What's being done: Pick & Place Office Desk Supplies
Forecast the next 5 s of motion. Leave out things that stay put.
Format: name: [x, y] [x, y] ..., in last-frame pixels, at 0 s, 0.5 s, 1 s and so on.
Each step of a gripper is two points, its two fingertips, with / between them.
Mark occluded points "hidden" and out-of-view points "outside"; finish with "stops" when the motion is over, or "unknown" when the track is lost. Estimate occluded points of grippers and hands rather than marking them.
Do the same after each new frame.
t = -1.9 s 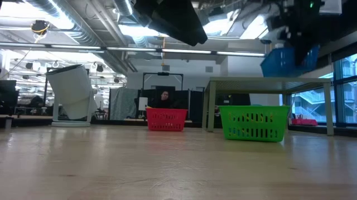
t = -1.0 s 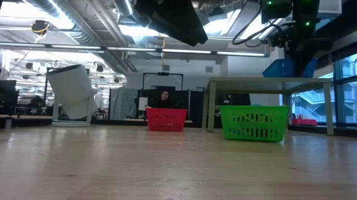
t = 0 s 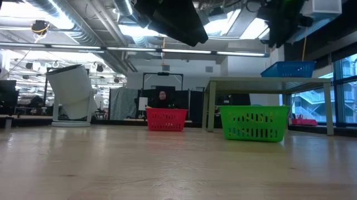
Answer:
robot's left gripper: [196, 44]/[205, 42] [196, 45]/[205, 41] [195, 46]/[203, 43] [195, 46]/[203, 43] [195, 47]/[203, 44] [195, 47]/[203, 44] [194, 47]/[203, 44] [195, 47]/[203, 44] [195, 47]/[203, 44] [194, 49]/[202, 45] [190, 54]/[197, 50]
robot's right gripper: [271, 49]/[277, 49] [259, 65]/[267, 64] [261, 72]/[269, 70] [264, 75]/[272, 73] [268, 77]/[272, 76] [270, 78]/[271, 77] [271, 80]/[273, 79] [272, 80]/[274, 80] [269, 80]/[276, 78] [266, 62]/[275, 60] [256, 41]/[261, 42]

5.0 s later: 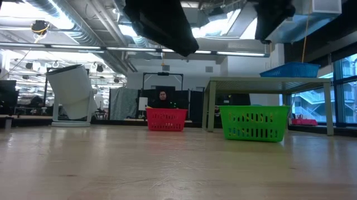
blue plastic basket: [291, 71] [291, 71] [291, 71] [291, 71] [291, 71] [291, 71] [291, 71] [291, 71] [292, 71] [295, 71] [298, 71]
green plastic basket: [254, 123] [254, 123] [254, 123] [255, 123] [256, 121] [255, 83] [250, 40] [249, 58] [254, 66] [257, 68] [260, 71]
robot's left gripper: [190, 54]/[197, 50] [164, 55]/[169, 51] [152, 48]/[154, 44] [152, 48]/[155, 43] [152, 48]/[155, 43] [150, 47]/[153, 41] [153, 45]/[156, 41] [160, 37]/[165, 37] [161, 40]/[167, 40] stops
robot's right gripper: [256, 41]/[261, 42] [250, 41]/[248, 51] [242, 100]/[237, 98] [249, 118]/[246, 116] [255, 120]/[254, 120] [290, 82]/[289, 83] [258, 25]/[258, 25] [255, 55]/[255, 55] [265, 61]/[264, 61] [265, 63]/[264, 63] [264, 60]/[263, 60]

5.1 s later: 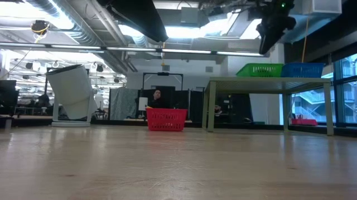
red plastic basket: [166, 119] [166, 119] [165, 119] [162, 119] [165, 112] [188, 91] [201, 97] [202, 112] [201, 118] stops
robot's left gripper: [161, 40]/[166, 40] [164, 62]/[168, 66] [158, 99]/[158, 102] [151, 119]/[150, 123] [155, 118]/[155, 118] [174, 100]/[174, 100] [197, 101]/[197, 101] [195, 112]/[195, 112] [204, 99]/[205, 100] [141, 76]/[139, 75] [112, 56]/[110, 56]
robot's right gripper: [262, 56]/[260, 56] [245, 33]/[246, 35] [244, 31]/[245, 33] [244, 30]/[245, 32] [243, 28]/[244, 30] [239, 34]/[238, 37] [240, 32]/[238, 37] [238, 31]/[236, 38] [237, 43]/[234, 48] [213, 68]/[210, 72] [203, 119]/[203, 119]

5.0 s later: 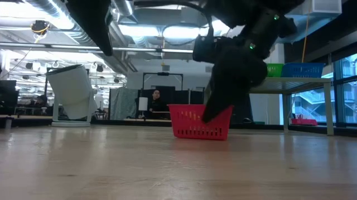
red plastic basket: [201, 121] [202, 121] [215, 60] [223, 39] [225, 57] [226, 63] [227, 64] [226, 66] stops
robot's right gripper: [203, 119]/[203, 119] [206, 123]/[206, 123] [233, 49]/[233, 49] [231, 23]/[231, 23] [230, 56]/[230, 56] [230, 65]/[230, 65] [231, 65]/[231, 65] [231, 66]/[231, 66] [231, 72]/[230, 71] [228, 63]/[227, 63] [240, 27]/[243, 29]

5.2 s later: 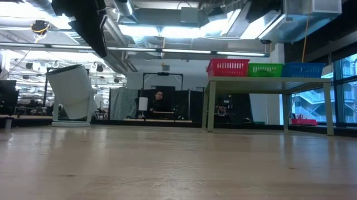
robot's left gripper: [106, 56]/[105, 57] [89, 39]/[89, 39] outside outside [107, 28]/[103, 22] [108, 32]/[105, 27] [111, 42]/[109, 37] [113, 56]/[111, 52] [115, 52]/[113, 48] [113, 45]/[111, 42] [109, 59]/[110, 56]
robot's right gripper: [246, 21]/[249, 24] [277, 31]/[277, 34] [286, 21]/[280, 30] [293, 34]/[286, 44] [293, 47]/[285, 55] [288, 60]/[281, 68] [288, 63]/[281, 70] [289, 63]/[281, 70] [289, 63]/[281, 70] [289, 63]/[281, 71] [279, 69]/[275, 75]

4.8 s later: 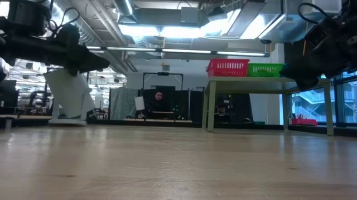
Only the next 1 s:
robot's left gripper: [108, 65]/[109, 63] [108, 45]/[106, 42] [107, 49]/[105, 46]
robot's right gripper: [287, 66]/[280, 73] [281, 66]/[276, 72] [276, 69]/[273, 74]

